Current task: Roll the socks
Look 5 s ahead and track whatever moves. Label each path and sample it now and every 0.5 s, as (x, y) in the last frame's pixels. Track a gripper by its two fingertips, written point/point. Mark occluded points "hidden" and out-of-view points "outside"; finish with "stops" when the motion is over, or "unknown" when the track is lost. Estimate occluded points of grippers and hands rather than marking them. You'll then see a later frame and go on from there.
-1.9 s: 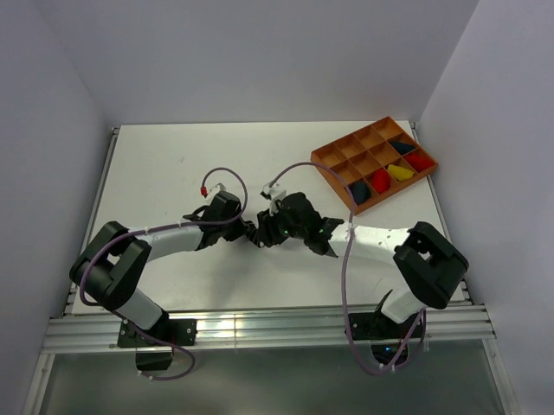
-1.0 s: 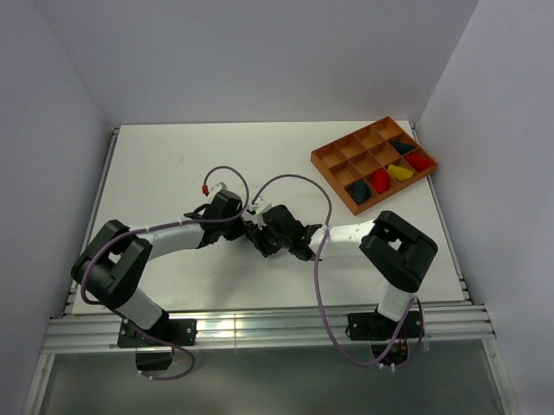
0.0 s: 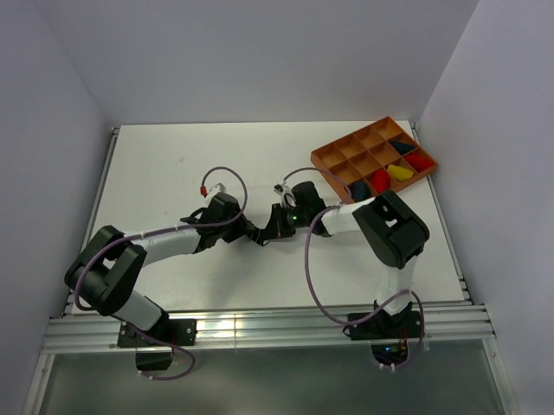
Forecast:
black and white striped sock: (255, 234) (256, 234) (256, 234) (256, 233) (256, 233) (254, 231) (251, 229) (245, 225) (247, 221) (272, 210) (310, 172)
robot's left gripper: (244, 232)/(252, 227) (241, 234)/(252, 228) (247, 229)/(254, 225) (248, 228)/(254, 225) (248, 229)/(254, 226) (248, 229)/(254, 226) (248, 229)/(254, 226) (245, 227)/(250, 224) (240, 225)/(247, 221) (213, 208)/(227, 197) (168, 182)/(185, 167)
robot's right gripper: (261, 238)/(261, 238) (260, 240)/(260, 240) (261, 239)/(261, 239) (269, 222)/(276, 221) (258, 236)/(267, 232) (254, 239)/(264, 233) (252, 240)/(264, 231) (247, 237)/(258, 228) (249, 235)/(256, 229) (282, 231)/(289, 228) (316, 186)/(323, 185)

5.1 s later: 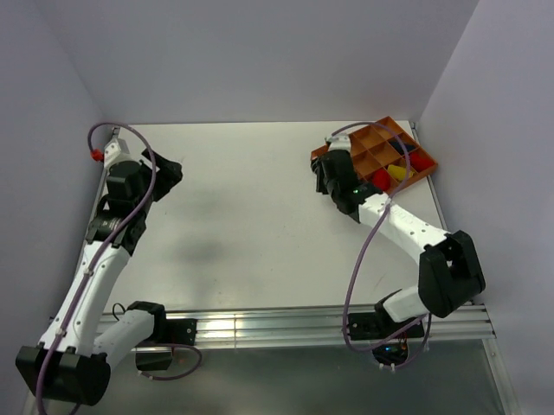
black and white striped sock: (316, 166) (337, 167) (341, 174) stops
robot's left gripper: (160, 181)/(179, 165) (128, 188)/(156, 169) (126, 196)/(155, 177) (127, 196)/(156, 178) (127, 197)/(156, 179) (127, 197)/(156, 179) (127, 198)/(156, 180) (127, 198)/(156, 180) (123, 197)/(152, 178) (117, 193)/(148, 175) (109, 212)/(137, 193)
robot's right gripper: (322, 179)/(329, 178) (347, 161)/(353, 163) (343, 177)/(349, 179) (341, 179)/(346, 181) (338, 176)/(348, 181) (341, 171)/(353, 176) (345, 163)/(352, 166) (346, 171)/(352, 175) (359, 133)/(375, 141) (427, 161)/(457, 180) (432, 208)/(464, 224)

